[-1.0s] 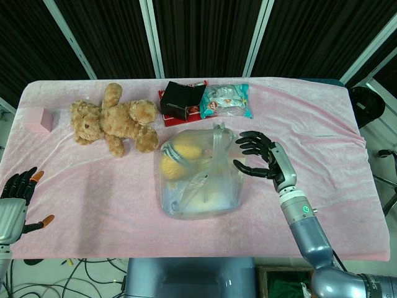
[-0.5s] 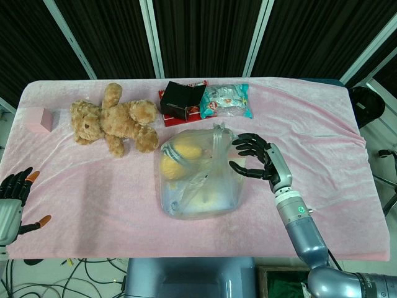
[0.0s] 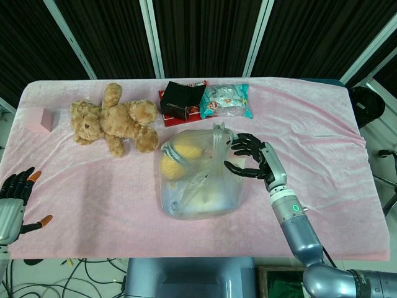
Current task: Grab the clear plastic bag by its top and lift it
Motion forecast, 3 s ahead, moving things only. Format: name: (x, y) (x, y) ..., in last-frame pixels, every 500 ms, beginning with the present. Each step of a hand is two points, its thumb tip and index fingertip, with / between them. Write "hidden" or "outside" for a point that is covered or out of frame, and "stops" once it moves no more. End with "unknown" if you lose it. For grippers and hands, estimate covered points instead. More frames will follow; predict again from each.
clear plastic bag of groceries: (201, 174) (201, 174) (201, 173) (202, 173) (204, 175) (212, 168) (208, 158)
right robot hand: (225, 163)/(236, 136) (213, 164)/(224, 141) (204, 159)/(207, 144) (204, 150)/(205, 144) (216, 138)/(218, 147) (214, 124)/(217, 138) (211, 107)/(214, 124)

